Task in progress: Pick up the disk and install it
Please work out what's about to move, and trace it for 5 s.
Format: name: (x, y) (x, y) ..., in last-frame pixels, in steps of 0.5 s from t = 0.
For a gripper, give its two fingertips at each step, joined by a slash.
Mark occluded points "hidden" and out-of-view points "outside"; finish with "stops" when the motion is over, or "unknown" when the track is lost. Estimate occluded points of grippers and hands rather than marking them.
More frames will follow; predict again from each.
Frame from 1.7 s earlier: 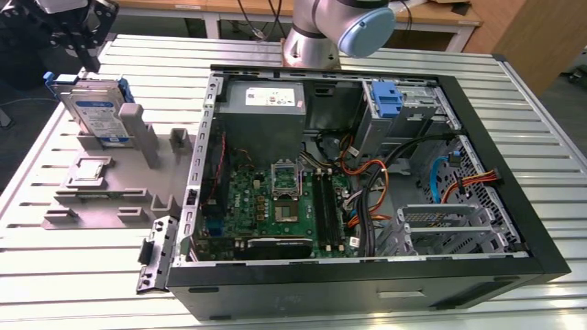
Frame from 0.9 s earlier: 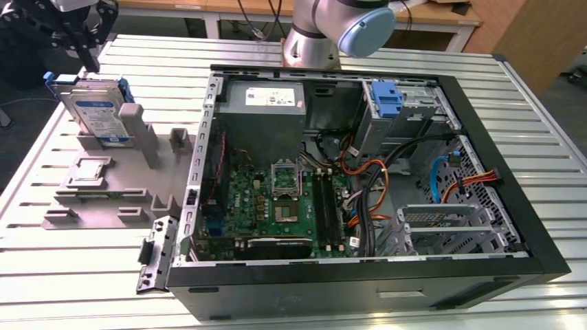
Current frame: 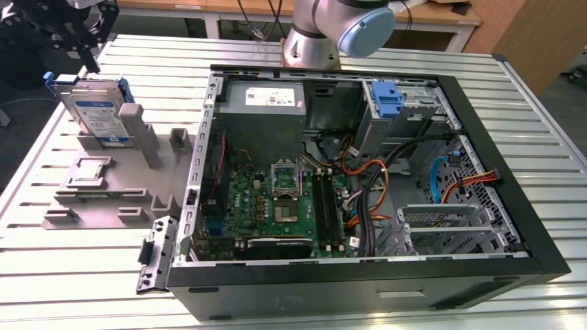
gripper: (96, 70)/(96, 70) (96, 71)/(96, 71) (96, 71)/(96, 71) (96, 71)/(95, 71) (90, 71)/(90, 71) (84, 71)/(84, 71) (76, 70)/(76, 70) stops

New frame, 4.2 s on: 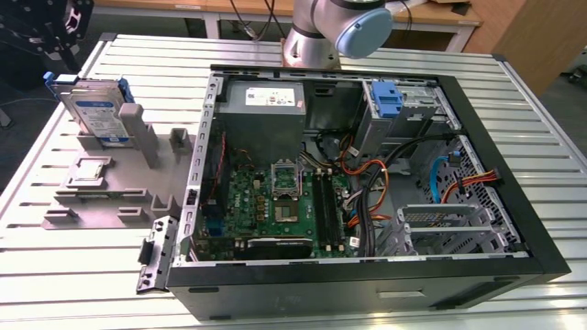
gripper: (75, 71)/(75, 71) (75, 71)/(75, 71) (75, 71)/(75, 72) (75, 72)/(75, 72) (75, 72)/(75, 72) (75, 73)/(75, 73) (75, 74)/(74, 74) (66, 73)/(66, 73) (67, 72)/(66, 73) (71, 70)/(64, 79) (72, 69)/(62, 84)

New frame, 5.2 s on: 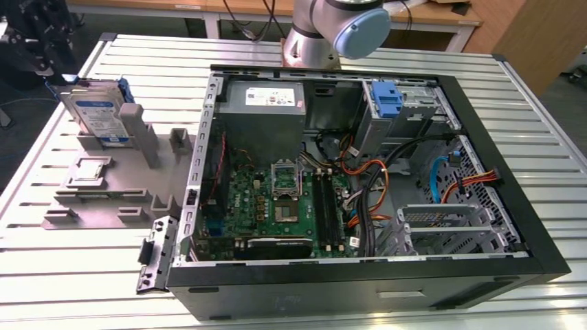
gripper: (72, 68)/(60, 86) (72, 72)/(61, 90) (71, 74)/(61, 92) (72, 76)/(61, 94) (74, 80)/(63, 97) (76, 82)/(66, 100) (78, 85)/(67, 102) (79, 87)/(69, 105) stops

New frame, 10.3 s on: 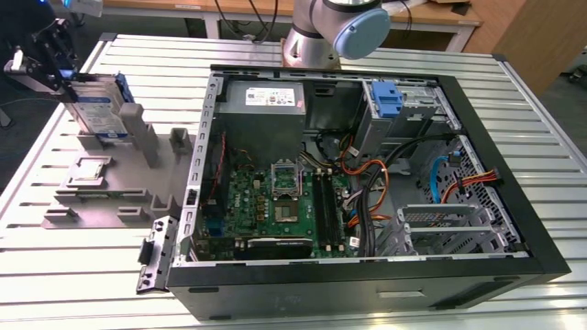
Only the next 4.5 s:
hard disk in blue caddy: (94, 107) (93, 105) (93, 103) (92, 102) (92, 101) (91, 99) (90, 98) (90, 97) stops
gripper: (77, 91)/(71, 102) (76, 89)/(69, 100) (75, 87)/(68, 98) (74, 86)/(68, 97) (74, 86)/(67, 97) (73, 84)/(66, 95) (72, 82)/(65, 93) (71, 80)/(64, 91) stops

